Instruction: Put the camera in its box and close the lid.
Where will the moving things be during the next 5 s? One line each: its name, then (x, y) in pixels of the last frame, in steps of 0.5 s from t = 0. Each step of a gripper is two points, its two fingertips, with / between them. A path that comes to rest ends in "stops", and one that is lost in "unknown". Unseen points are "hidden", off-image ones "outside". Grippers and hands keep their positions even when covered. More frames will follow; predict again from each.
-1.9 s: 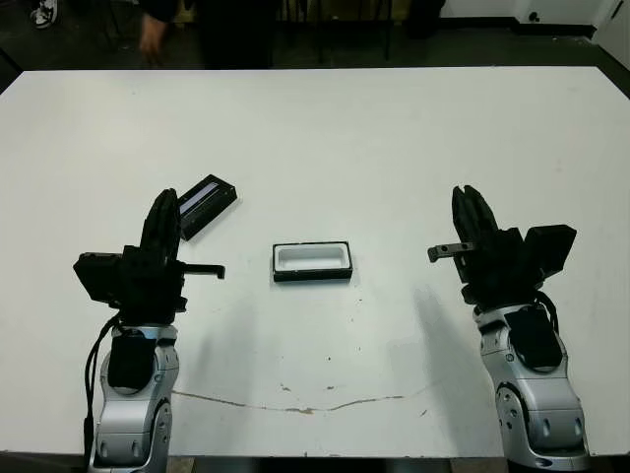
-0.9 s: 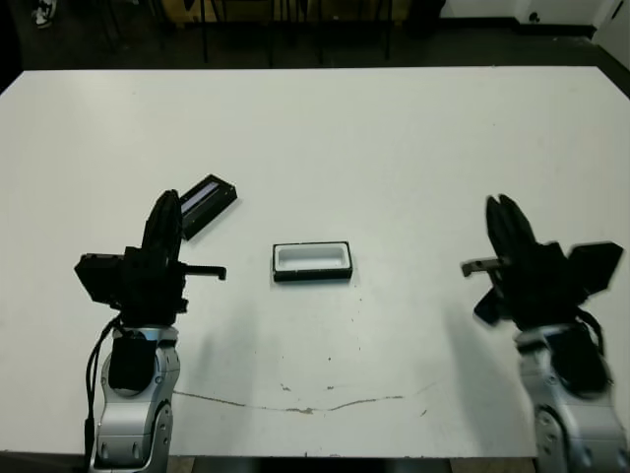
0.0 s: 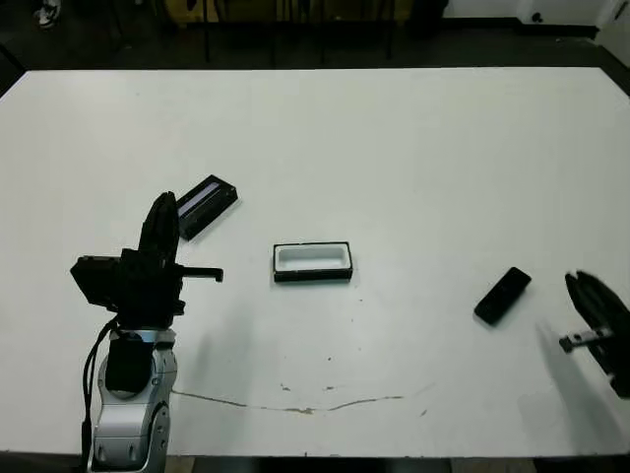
small black camera: (502, 295) (502, 295) (502, 295) (478, 285) (443, 273) (439, 273) (436, 273) stops
right gripper: (568, 274)/(580, 272) (533, 314)/(539, 308) (520, 305)/(526, 298) (489, 291)/(493, 285) (453, 269)/(457, 263) (457, 247)/(463, 241) (461, 224)/(469, 219) (466, 202)/(475, 197) (440, 231)/(466, 218) (411, 253)/(462, 230) (399, 280)/(460, 254)

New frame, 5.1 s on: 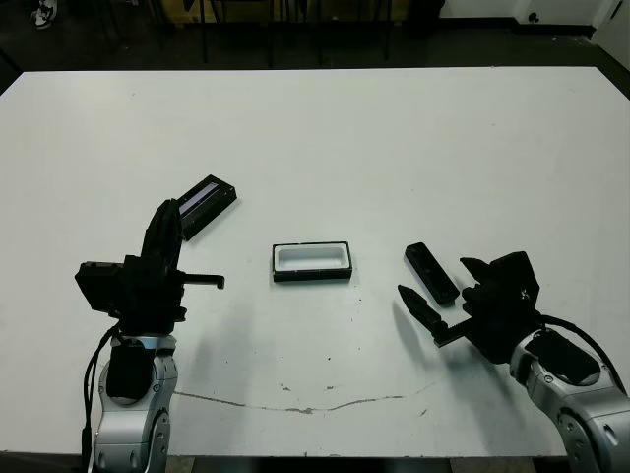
small black camera: (432, 273) (432, 273) (432, 273) (412, 239) (387, 197) (361, 154) (329, 194) (320, 242) (325, 253) (325, 246) (322, 243)
right gripper: (398, 286)/(460, 259) (398, 292)/(461, 272) (411, 288)/(446, 276) (400, 256)/(425, 241) (384, 217)/(402, 197) (367, 178)/(380, 153) (343, 213)/(349, 185) (336, 255)/(337, 229) (341, 264)/(340, 239) (339, 257)/(337, 234) (336, 253)/(334, 230)

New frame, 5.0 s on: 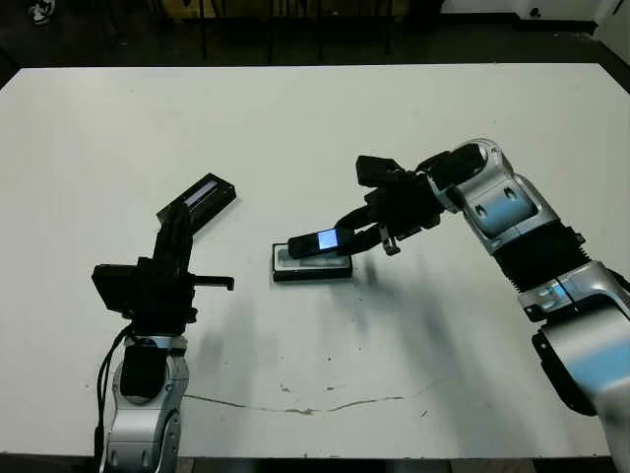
small black camera: (322, 243) (320, 250) (309, 254) stops
left gripper: (177, 204)/(185, 203) (177, 205)/(185, 204) (177, 205)/(185, 204) (178, 206)/(186, 205) (178, 206)/(186, 205) (177, 206)/(185, 205) (147, 170)/(155, 170) (144, 99)/(177, 126) (170, 154)/(203, 181) (169, 182)/(200, 213) (164, 189)/(196, 218)
right gripper: (336, 253)/(334, 230) (335, 259)/(332, 235) (325, 264)/(322, 239) (324, 265)/(321, 239) (352, 236)/(342, 192) (354, 166)/(386, 88) (418, 202)/(457, 168) (450, 206)/(459, 198) (447, 207)/(455, 200) (441, 210)/(449, 204) (439, 214)/(447, 207)

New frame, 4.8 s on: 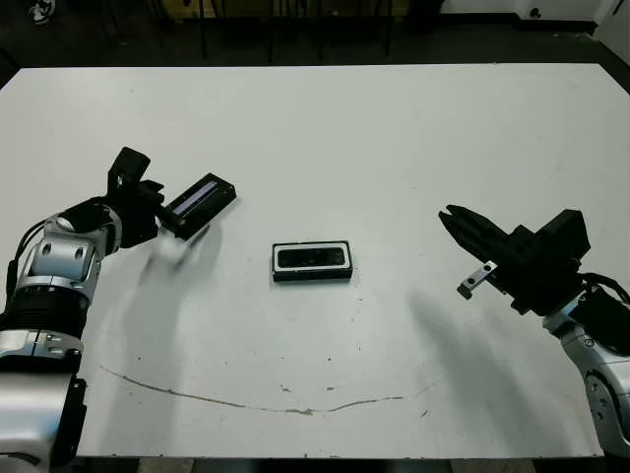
black box lid with label: (197, 207) (192, 201) (190, 194) (199, 180) (218, 172) (273, 197) (293, 238) (300, 230) (303, 226) (300, 239) (301, 246)
left gripper: (164, 187)/(197, 219) (164, 191)/(195, 218) (166, 193)/(194, 215) (172, 185)/(200, 205) (188, 181)/(213, 201) (235, 193)/(252, 223) (258, 226)/(277, 256) (265, 218)/(281, 247) (267, 213)/(278, 241) (265, 228)/(271, 256) (267, 239)/(273, 266)
right gripper: (439, 213)/(447, 206) (440, 215)/(447, 208) (440, 217)/(447, 210) (438, 219)/(446, 213) (437, 221)/(444, 215) (436, 224)/(444, 217) (435, 225)/(443, 218) (434, 227)/(442, 220) (432, 231)/(440, 224) (431, 234)/(438, 227) (430, 236)/(437, 229)

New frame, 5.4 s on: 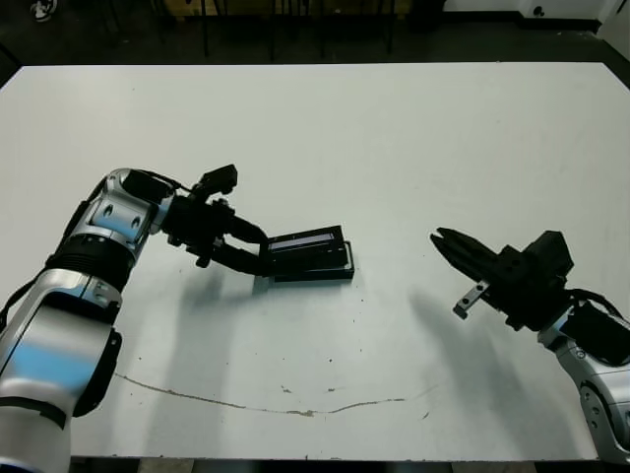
black box lid with label: (303, 248) (306, 249) (312, 251) (317, 252) (321, 258) (322, 260) (318, 260) stops
left gripper: (269, 240)/(275, 268) (271, 241)/(278, 270) (277, 242)/(283, 272) (282, 242)/(288, 273) (287, 243)/(289, 275) (289, 243)/(290, 277) (300, 242)/(298, 289) (314, 239)/(307, 305) (259, 234)/(258, 297) (230, 221)/(238, 276) (304, 177)/(337, 197)

